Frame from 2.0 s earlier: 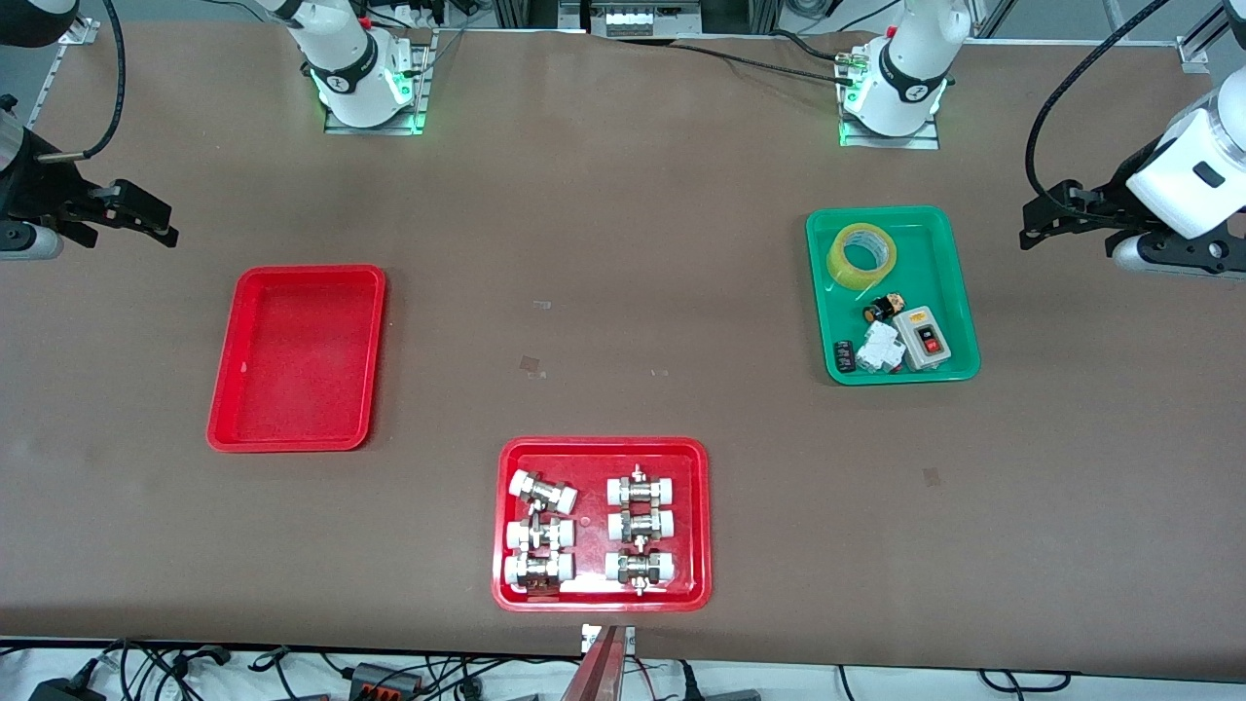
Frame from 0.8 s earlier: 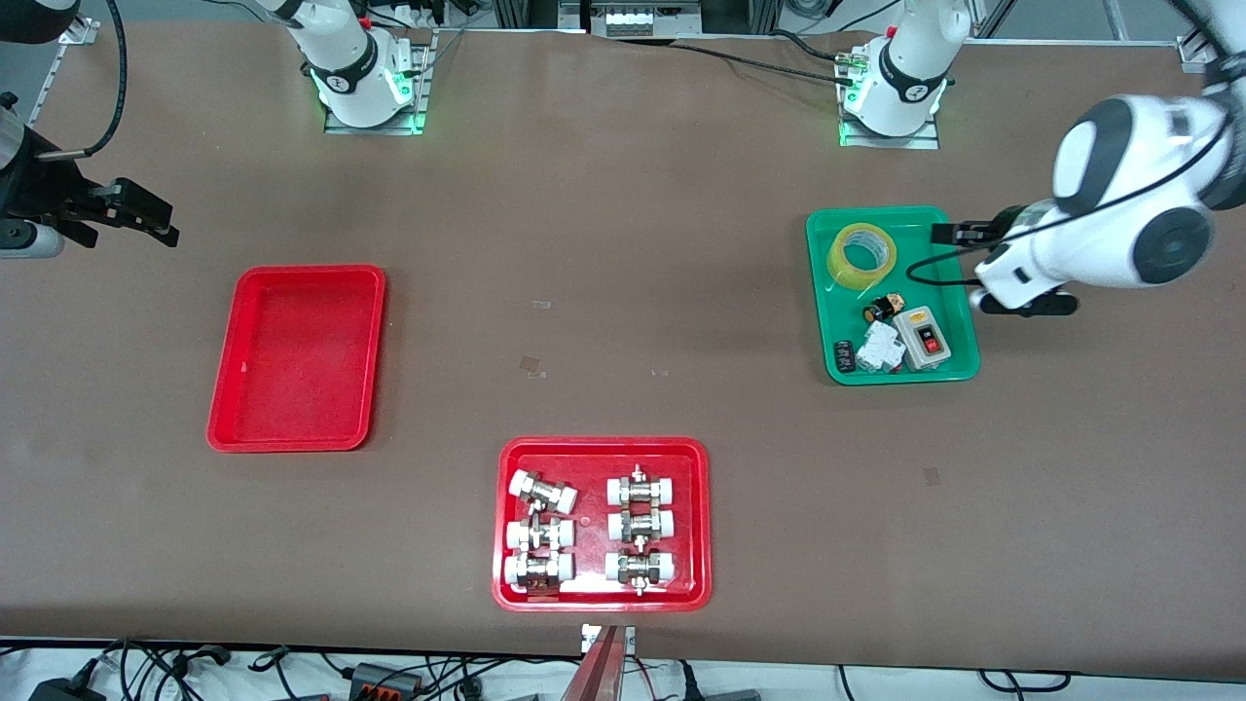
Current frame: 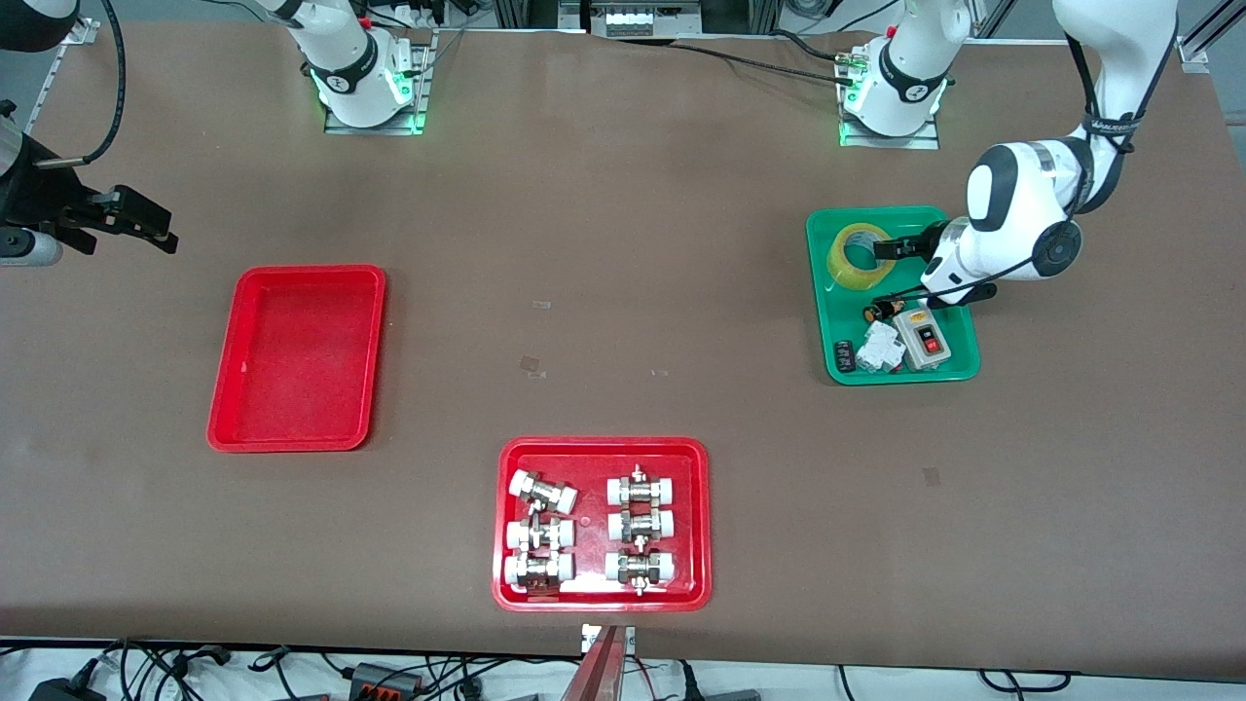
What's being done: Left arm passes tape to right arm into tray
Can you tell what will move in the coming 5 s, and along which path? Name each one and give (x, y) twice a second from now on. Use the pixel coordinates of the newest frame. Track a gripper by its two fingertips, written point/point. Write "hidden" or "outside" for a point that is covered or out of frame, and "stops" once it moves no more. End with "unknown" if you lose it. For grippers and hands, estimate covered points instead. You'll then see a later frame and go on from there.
yellow tape roll: (860, 255) (862, 255) (864, 255) (808, 227) (721, 183) (629, 171) (583, 208) (576, 216) (585, 220) stops
robot's left gripper: (877, 248)/(920, 239) (875, 245)/(901, 239) (881, 244)/(890, 242) (905, 260)/(916, 258) (807, 209)/(818, 211) (653, 164)/(664, 167) (598, 204)/(609, 204) (601, 208)/(612, 208) (608, 212)/(619, 211) stops
robot's right gripper: (98, 247)/(173, 246) (98, 247)/(172, 246) (98, 246)/(173, 245) (101, 245)/(176, 243) (102, 244)/(176, 242) (171, 263)/(233, 256) (302, 275)/(353, 256) (461, 258)/(516, 230) (531, 240)/(590, 215) stops

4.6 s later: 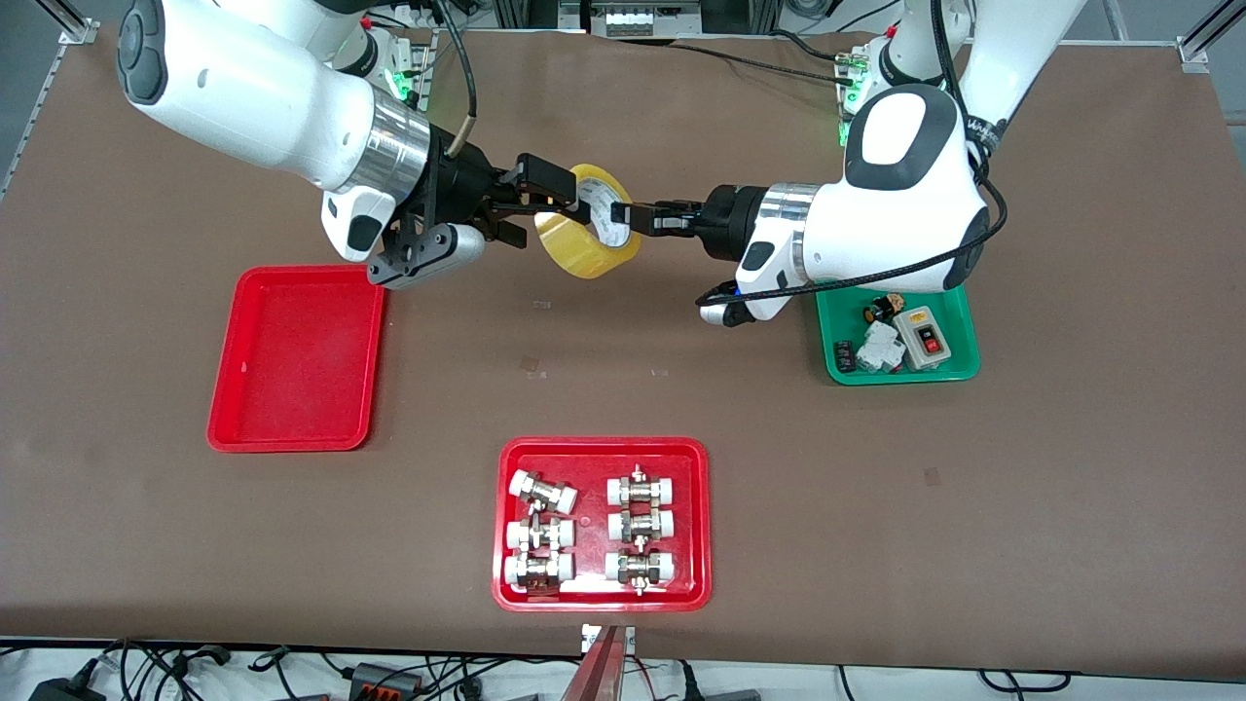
yellow tape roll: (588, 220) (588, 220) (588, 220) (531, 251) (441, 298) (352, 346) (308, 364) (301, 363) (305, 357) (303, 359) (296, 365)
robot's left gripper: (611, 212)/(622, 212) (611, 212)/(622, 211) (611, 212)/(621, 211) (611, 212)/(622, 211) (698, 214)/(738, 211) (904, 209)/(956, 228) (1007, 230)/(1079, 251) (1030, 241)/(1111, 265) (984, 212)/(1064, 228) (1010, 242)/(1095, 255) (1039, 258)/(1122, 257)
robot's right gripper: (527, 239)/(586, 217) (531, 241)/(589, 220) (551, 236)/(586, 223) (551, 236)/(586, 223) (530, 252)/(564, 241) (325, 353)/(345, 353) (273, 367)/(284, 367) (276, 363)/(285, 362) (285, 359)/(292, 356) (278, 359)/(291, 352) (257, 371)/(284, 357)

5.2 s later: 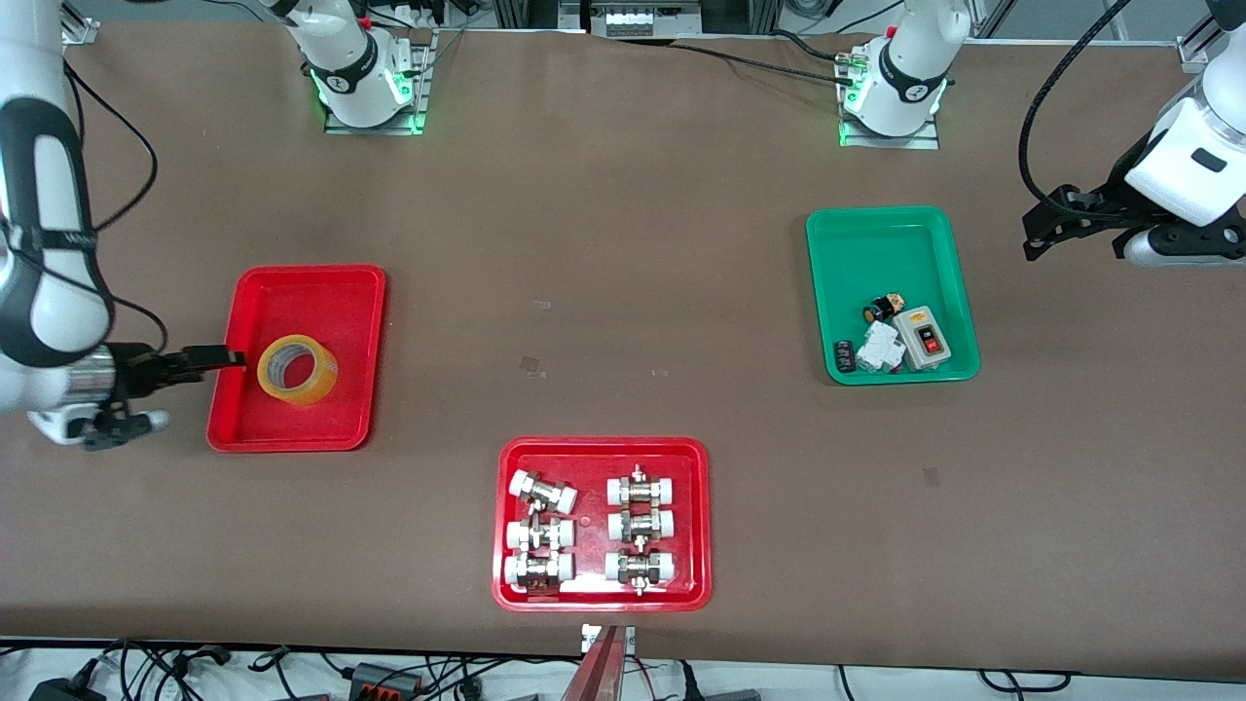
robot's right gripper: (207, 372)/(247, 358) (122, 352)/(183, 348) (80, 329)/(152, 335) (67, 343)/(147, 346) (44, 343)/(128, 344) (80, 296)/(157, 296) (88, 263)/(164, 262) stops

